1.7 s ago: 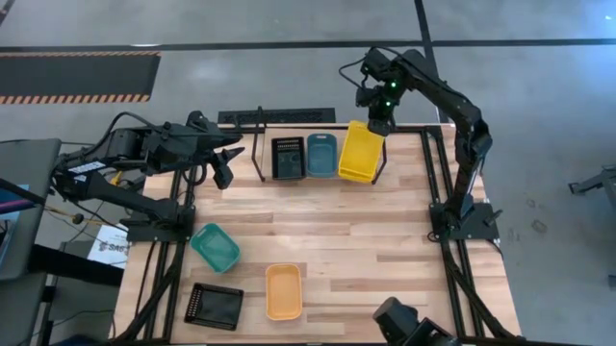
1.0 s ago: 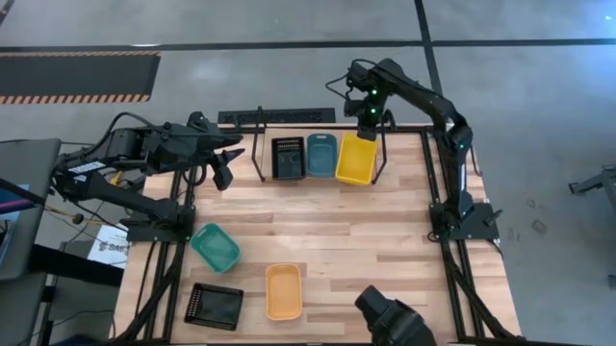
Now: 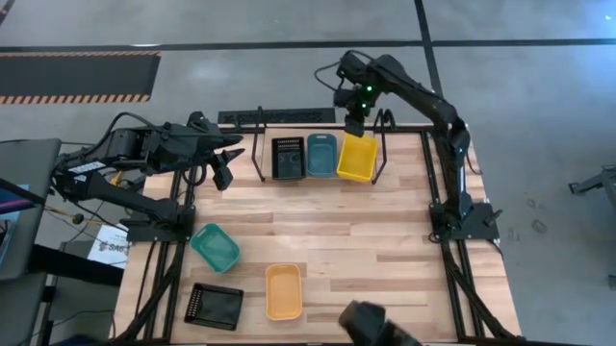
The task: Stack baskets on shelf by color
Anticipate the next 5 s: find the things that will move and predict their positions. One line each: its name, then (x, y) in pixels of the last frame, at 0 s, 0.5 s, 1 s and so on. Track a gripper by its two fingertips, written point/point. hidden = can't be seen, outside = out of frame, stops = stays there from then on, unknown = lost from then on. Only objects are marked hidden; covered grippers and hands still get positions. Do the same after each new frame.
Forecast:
green basket: (216, 248) (216, 248) (216, 248) (216, 248) (216, 248) (216, 248) (219, 247) (225, 246) (232, 244) stops
robot's left gripper: (240, 142)/(244, 149) (237, 147)/(241, 154) (231, 170)/(234, 177) (217, 194)/(219, 195) (201, 226)/(206, 231) (204, 227)/(213, 233) (205, 231)/(214, 237) (233, 234)/(241, 240) (229, 216)/(235, 224) stops
robot's right gripper: (346, 131)/(347, 125) (325, 174)/(324, 167) (313, 220)/(313, 213) (308, 237)/(307, 229) (313, 243)/(310, 234) stops

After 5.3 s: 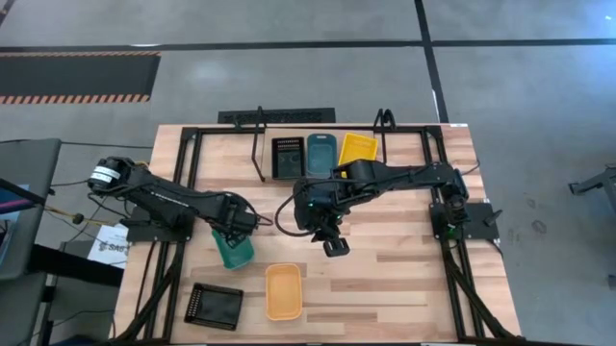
green basket: (233, 244) (251, 226) (265, 193) (269, 169) (283, 159) (307, 161) (316, 149) (325, 137) (320, 147) (318, 151) (318, 155)
robot's left gripper: (223, 220)/(227, 226) (235, 221)/(235, 221) (246, 173)/(246, 173) (245, 137)/(245, 137) (268, 135)/(268, 135) (306, 136)/(306, 136) (319, 119)/(319, 119) (326, 115)/(326, 115) (322, 124)/(322, 124) (320, 131)/(320, 131) (319, 138)/(319, 138)
robot's right gripper: (312, 242)/(309, 234) (319, 234)/(317, 228) (328, 192)/(328, 192) (303, 157)/(304, 154) (321, 123)/(321, 121) (372, 125)/(372, 125) (391, 130)/(391, 130) stops

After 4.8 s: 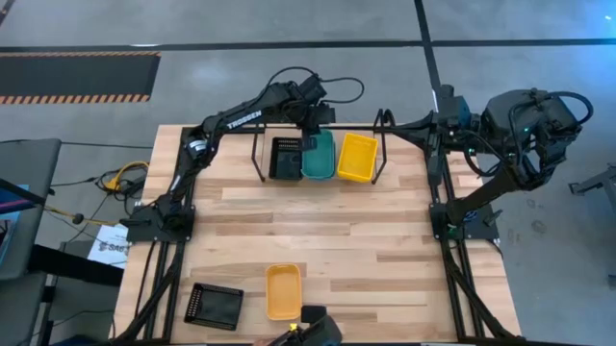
robot's left gripper: (320, 134)/(320, 134) (319, 138)/(319, 138) (319, 138)/(319, 138) (318, 136)/(318, 136) (319, 134)/(319, 144) (321, 123)/(322, 135) (285, 139)/(290, 151) (261, 195)/(266, 208) (215, 246)/(220, 259) (223, 277)/(223, 292) (213, 271)/(216, 284)
robot's right gripper: (392, 132)/(392, 131) (391, 131)/(392, 130) (391, 131)/(392, 130) (392, 134)/(392, 133) (393, 145)/(393, 144) (393, 145)/(393, 144) (393, 141)/(393, 140) (390, 145)/(390, 144) (388, 144)/(389, 143) (378, 151)/(378, 150) (361, 161)/(361, 160)

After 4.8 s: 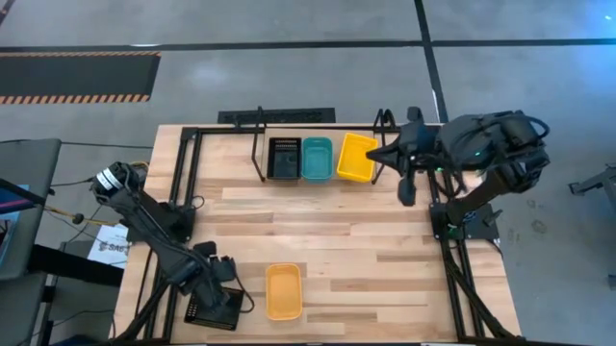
robot's left gripper: (216, 274)/(217, 288) (219, 281)/(220, 294) (219, 287)/(216, 301) (222, 278)/(222, 292) (235, 267)/(236, 280) (230, 276)/(230, 283) (228, 283)/(228, 288) (225, 289)/(225, 294) (228, 297)/(228, 302) (221, 305)/(220, 310) (216, 298)/(212, 308)
robot's right gripper: (367, 157)/(367, 156) (359, 160)/(359, 159) (361, 159)/(361, 158) (359, 157)/(359, 156) (356, 157)/(356, 156) (352, 160)/(352, 159) stops

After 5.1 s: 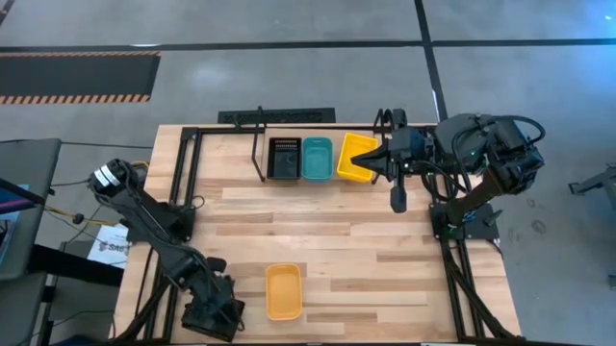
black basket: (214, 315) (219, 309) (224, 304) (224, 304) (225, 303) (230, 299) (245, 276) (260, 197) (273, 167) (285, 149) (285, 151)
orange basket: (284, 291) (284, 291) (284, 291) (284, 291) (284, 291) (284, 291) (288, 291) (300, 287) stops
robot's left gripper: (215, 297)/(211, 307) (222, 288)/(220, 298) (234, 279)/(232, 290) (234, 277)/(232, 287) (238, 277)/(237, 287) (238, 279)/(237, 285) (247, 267)/(247, 268) (249, 188)/(249, 188) (264, 155)/(264, 155) (275, 144)/(275, 144) (270, 146)/(270, 146)
robot's right gripper: (352, 162)/(352, 161) (351, 161)/(351, 160) (351, 162)/(351, 161) (351, 164)/(351, 163) (351, 164)/(351, 164) (351, 165)/(352, 164) (351, 164)/(351, 163) (352, 153)/(352, 153) (362, 115)/(362, 115) (402, 75)/(402, 75) (434, 64)/(435, 64)

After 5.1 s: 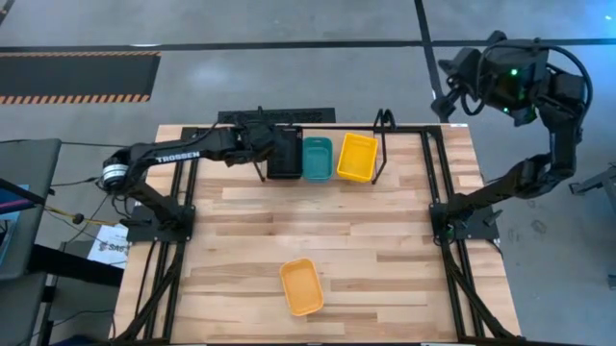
robot's left gripper: (269, 148)/(269, 148) (272, 159)/(272, 159) (270, 157)/(272, 157) (270, 146)/(279, 147) (269, 122)/(276, 125) (245, 166)/(246, 178) (221, 173)/(220, 186) (230, 183)/(230, 196) stops
robot's right gripper: (437, 63)/(437, 63) (435, 65)/(435, 65) (434, 66)/(434, 65) (433, 66)/(434, 65) (412, 82)/(412, 82) (322, 137)/(322, 137) (302, 245)/(303, 242) (304, 271)/(304, 268) (297, 266)/(297, 257) (304, 271)/(303, 258) (306, 271)/(306, 267)

